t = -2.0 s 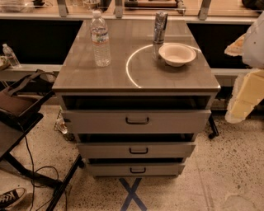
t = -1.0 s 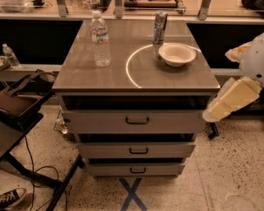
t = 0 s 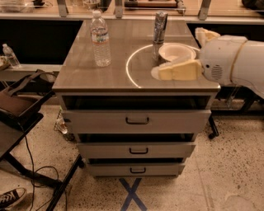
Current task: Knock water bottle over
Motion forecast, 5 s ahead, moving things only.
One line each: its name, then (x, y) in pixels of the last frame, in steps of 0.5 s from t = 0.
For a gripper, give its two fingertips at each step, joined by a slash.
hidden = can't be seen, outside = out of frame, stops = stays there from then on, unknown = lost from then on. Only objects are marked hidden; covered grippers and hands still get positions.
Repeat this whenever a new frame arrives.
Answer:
clear plastic water bottle: (101, 40) (101, 40) (101, 40) (101, 40) (101, 40) (101, 40) (101, 40) (101, 40) (101, 40) (99, 40) (95, 34)
robot gripper with yellow fingers: (153, 73)/(198, 30) (138, 65)/(184, 28) (123, 57)/(170, 25) (107, 50)/(154, 23) (90, 47)/(135, 22) (88, 47)/(129, 21) (88, 47)/(125, 22) (83, 44)/(119, 21) (84, 38)/(107, 24) (87, 35)/(100, 27) (83, 29)/(93, 22)

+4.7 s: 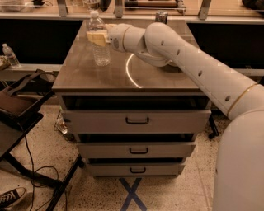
clear plastic water bottle: (99, 40) (94, 32) (88, 23) (100, 22) (113, 21) (114, 31) (108, 42) (101, 52) (95, 55) (90, 57) (89, 58)
robot gripper with yellow fingers: (88, 34)/(97, 28) (81, 26)/(91, 20) (75, 17)/(84, 11) (87, 19)/(94, 14) (100, 21)/(104, 16) (101, 33)/(104, 26) (95, 45)/(99, 37) (88, 55)/(92, 47) (82, 62)/(86, 53) (79, 66)/(83, 56) (78, 67)/(82, 57)

